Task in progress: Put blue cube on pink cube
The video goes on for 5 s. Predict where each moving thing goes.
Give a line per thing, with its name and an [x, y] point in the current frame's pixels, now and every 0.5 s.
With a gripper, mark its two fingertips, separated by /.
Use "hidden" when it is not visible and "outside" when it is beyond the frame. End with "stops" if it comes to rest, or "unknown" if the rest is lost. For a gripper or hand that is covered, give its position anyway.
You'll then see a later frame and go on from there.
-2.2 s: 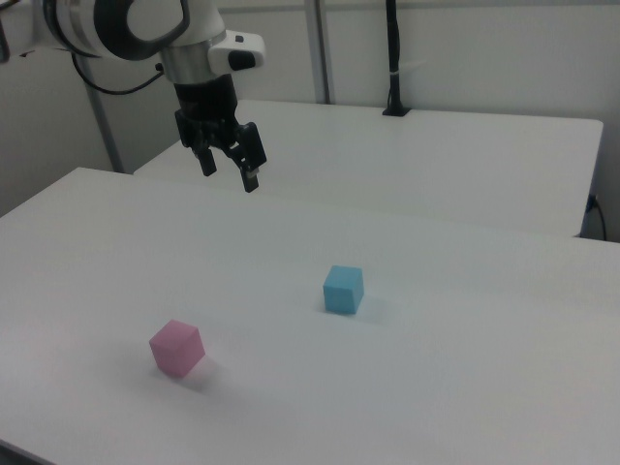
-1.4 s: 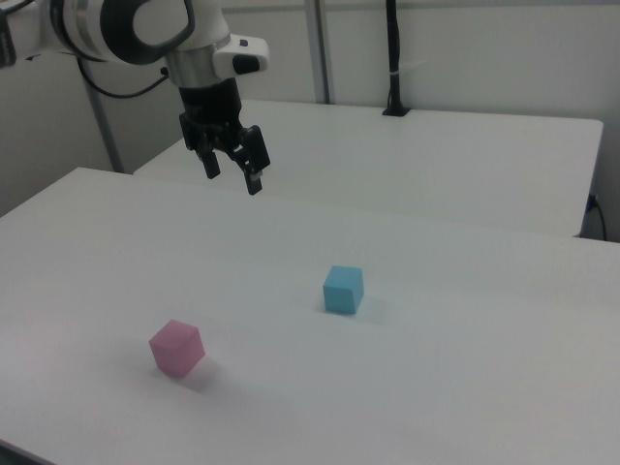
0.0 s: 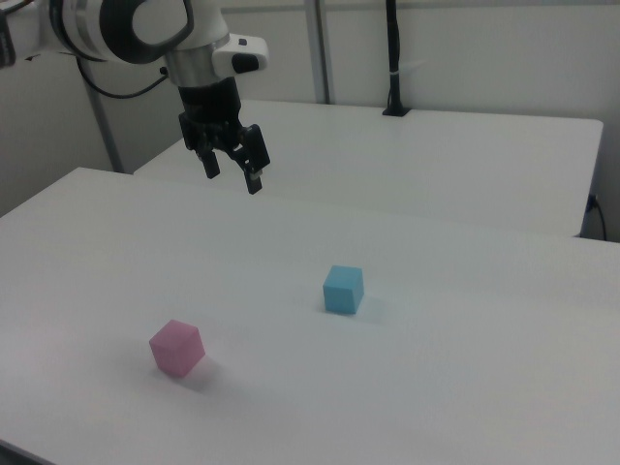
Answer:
gripper: [256, 191]/[218, 178] [257, 185]/[218, 172] [253, 184]/[215, 170] [255, 184]/[215, 172] [257, 186]/[215, 176] [260, 190]/[217, 181] [300, 220]/[254, 213] [334, 259]/[288, 250] [353, 275]/[310, 266] [359, 284]/[317, 275] [359, 291]/[325, 284]

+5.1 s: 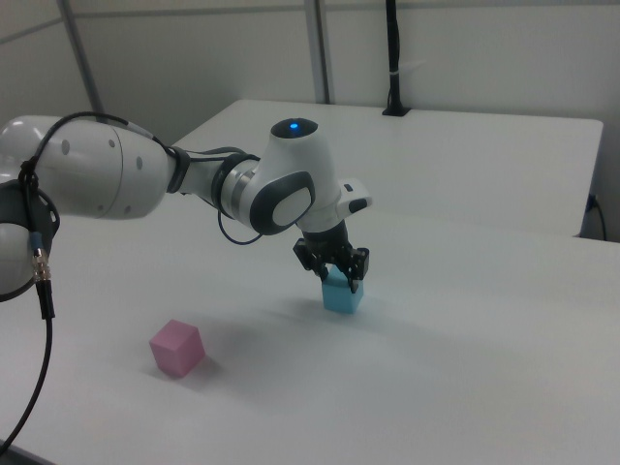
blue cube: [344, 290] [278, 271] [211, 252] [145, 233] [148, 273] [157, 295] [168, 310] [168, 315] [167, 319] stops
gripper: [356, 291]/[329, 286] [333, 252]/[308, 247] [226, 211]/[197, 202] [160, 231]/[131, 221] [160, 276]/[133, 266] [181, 293]/[156, 284] [182, 310]/[157, 302] [176, 313]/[152, 305] [183, 313]/[154, 305] [191, 312]/[151, 302] [206, 278]/[165, 267]

